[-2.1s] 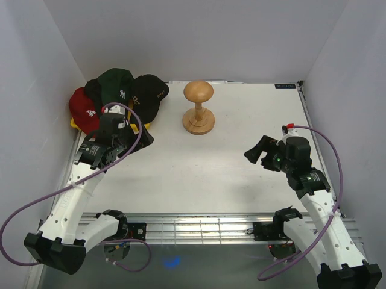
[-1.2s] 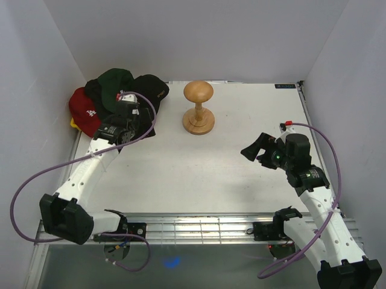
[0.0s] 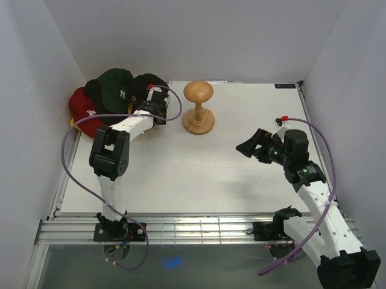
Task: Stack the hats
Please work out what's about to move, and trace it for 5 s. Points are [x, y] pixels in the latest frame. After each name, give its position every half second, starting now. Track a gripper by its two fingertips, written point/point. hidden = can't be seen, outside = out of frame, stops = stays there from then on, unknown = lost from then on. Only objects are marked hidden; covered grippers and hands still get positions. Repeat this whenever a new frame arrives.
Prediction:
black cap with gold R logo: [148, 97] [145, 95] [138, 87] [139, 80] [133, 67] [136, 63] [146, 69] [155, 75] [163, 81] [164, 83] [169, 80]
robot's left gripper: [138, 120]/[155, 121] [137, 116]/[148, 116] [139, 109]/[139, 109] [136, 102]/[136, 102] [130, 92]/[130, 92] [134, 89]/[134, 89] [133, 86]/[133, 86] [146, 99]/[146, 99] [152, 103]/[152, 103] [152, 107]/[152, 107] [155, 106]/[155, 106]
robot's right gripper: [237, 147]/[250, 151] [237, 147]/[249, 151] [237, 146]/[249, 150] [235, 146]/[248, 150] [230, 142]/[243, 144] [217, 137]/[231, 137] [191, 128]/[206, 124] [150, 144]/[168, 129] [145, 124]/[161, 111] [152, 115]/[166, 103] [161, 104]/[161, 104]

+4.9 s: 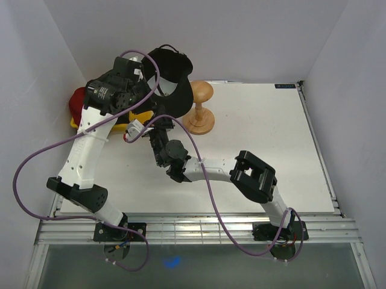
black cap with gold R logo: [169, 81] [170, 77] [174, 75] [165, 85] [193, 94] [197, 100] [197, 100] [197, 99] [201, 103] [203, 105] [203, 106]
robot's left gripper: [155, 107]/[155, 107] [153, 104]/[156, 103] [141, 93]/[154, 87] [123, 61]/[135, 54] [121, 65]/[133, 58] [122, 68]/[133, 61] [122, 70]/[134, 63] [122, 70]/[134, 64] [121, 74]/[134, 68] [121, 78]/[133, 72] [120, 81]/[133, 75]
robot's right gripper: [160, 105]/[161, 105] [162, 102]/[162, 101] [170, 99]/[170, 99] [183, 94]/[184, 94] [212, 99]/[212, 99] [221, 101]/[221, 101] [226, 83]/[226, 84] [221, 98]/[220, 98] [220, 110]/[220, 110] [229, 106]/[224, 118] [231, 101]/[233, 113]

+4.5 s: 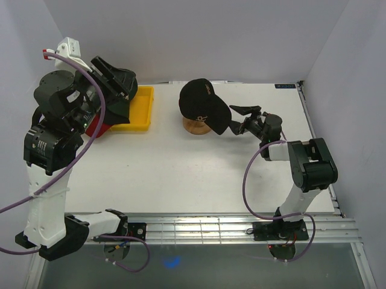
robot's left gripper: [121, 78]/[133, 72] [120, 81]/[133, 75] [123, 85]/[136, 80] [124, 85]/[137, 80] [128, 87]/[141, 82] [128, 87]/[141, 83] [127, 89]/[140, 85] [127, 90]/[140, 85] [127, 90]/[139, 85] [126, 92]/[139, 87] [103, 95]/[120, 85]
robot's right gripper: [230, 106]/[225, 118] [231, 102]/[234, 113] [229, 131]/[238, 136] [219, 132]/[228, 134] [216, 128]/[224, 129] [219, 123]/[221, 124] [224, 121]/[223, 124] [229, 118]/[228, 121] [231, 119]/[230, 127] [231, 120]/[232, 128] [238, 114]/[243, 122]

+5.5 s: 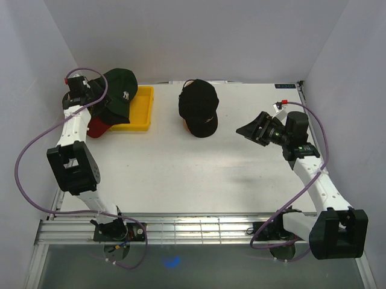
green NY cap: [119, 92] [119, 92] [119, 91] [121, 90] [122, 88] [125, 74] [124, 62] [130, 61] [147, 75] [149, 79] [147, 81]
robot's left gripper: [101, 110]/[112, 100] [107, 107]/[116, 99] [112, 109]/[120, 101] [118, 102]/[118, 102] [122, 96]/[122, 96] [122, 82]/[122, 82] [121, 74]/[121, 74] [125, 79]/[125, 79] [139, 99]/[139, 99] [143, 104]/[143, 104] [142, 108]/[142, 108]
robot's right gripper: [237, 130]/[244, 135] [236, 132]/[244, 136] [236, 135]/[244, 139] [236, 136]/[244, 140] [237, 135]/[245, 139] [236, 124]/[244, 128] [218, 113]/[225, 117] [179, 112]/[184, 121] [166, 102]/[166, 115] [159, 101]/[157, 115] [161, 99]/[158, 108]

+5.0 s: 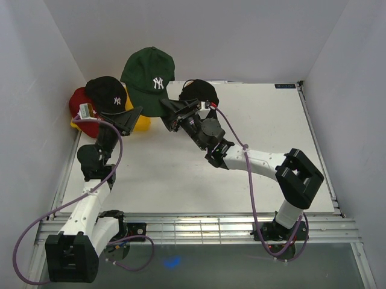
green NY cap: [148, 81] [143, 84] [151, 84] [166, 75] [182, 66] [191, 84] [195, 83] [193, 79] [200, 94] [202, 102] [202, 102]
robot's left gripper: [142, 108]/[142, 108] [142, 113]/[142, 113] [147, 113]/[147, 113] [144, 107]/[148, 106] [133, 93]/[139, 91] [134, 95]/[140, 93] [135, 98]/[141, 95] stops
robot's right gripper: [161, 99]/[158, 108] [161, 99]/[160, 103] [167, 96]/[167, 96] [191, 64]/[191, 64] [198, 74]/[198, 74] [210, 91]/[210, 91] [215, 89]/[215, 89] [214, 86]/[214, 86] [220, 100]/[220, 100] [223, 110]/[223, 110] [224, 109]/[220, 118]

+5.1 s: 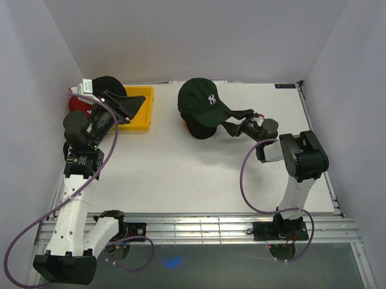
robot's right gripper: [225, 110]/[220, 120] [222, 107]/[219, 116] [217, 113]/[217, 121] [214, 112]/[214, 113] [213, 107]/[213, 107] [210, 101]/[210, 101] [212, 112]/[212, 112] [213, 118]/[213, 119] [213, 121]/[213, 123] [212, 123]/[212, 125] [212, 124]/[212, 126]

